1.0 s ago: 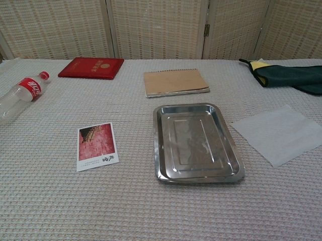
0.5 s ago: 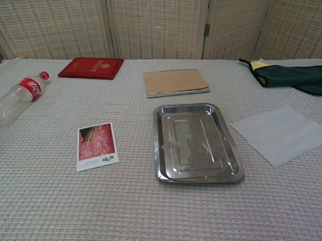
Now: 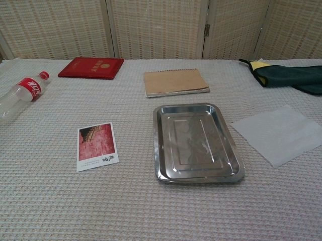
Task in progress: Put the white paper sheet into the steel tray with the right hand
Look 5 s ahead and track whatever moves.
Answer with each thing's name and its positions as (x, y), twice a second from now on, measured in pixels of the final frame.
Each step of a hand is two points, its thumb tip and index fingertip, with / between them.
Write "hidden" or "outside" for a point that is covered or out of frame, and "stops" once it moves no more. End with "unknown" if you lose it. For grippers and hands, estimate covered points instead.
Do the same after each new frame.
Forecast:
white paper sheet: (281, 134) (281, 134) (281, 134) (281, 134) (285, 136) (296, 141) (287, 116) (238, 100) (214, 121) (219, 140) (210, 140)
right robot hand: outside (321, 150)/(308, 123) (321, 148)/(293, 122) (318, 154)/(288, 128) (316, 151)/(293, 134) (321, 152)/(315, 138) (305, 116)/(296, 106) (260, 100)/(247, 87) (236, 116)/(218, 107) (245, 128)/(220, 123) (238, 124)/(194, 96)

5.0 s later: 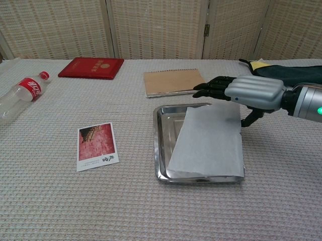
white paper sheet: (210, 140) (214, 139) (208, 142) (205, 143) (205, 143) (205, 143) (205, 143) (204, 143) (199, 143) (193, 142) (192, 141)
right robot hand: (238, 124)/(194, 96) (233, 115)/(196, 91) (230, 117)/(196, 96) (224, 118)/(190, 97) (243, 110)/(215, 88) (273, 121)/(235, 119) (261, 138)/(226, 135) (255, 136)/(224, 133) (246, 140)/(218, 139) (236, 137)/(209, 135) (233, 124)/(204, 121)

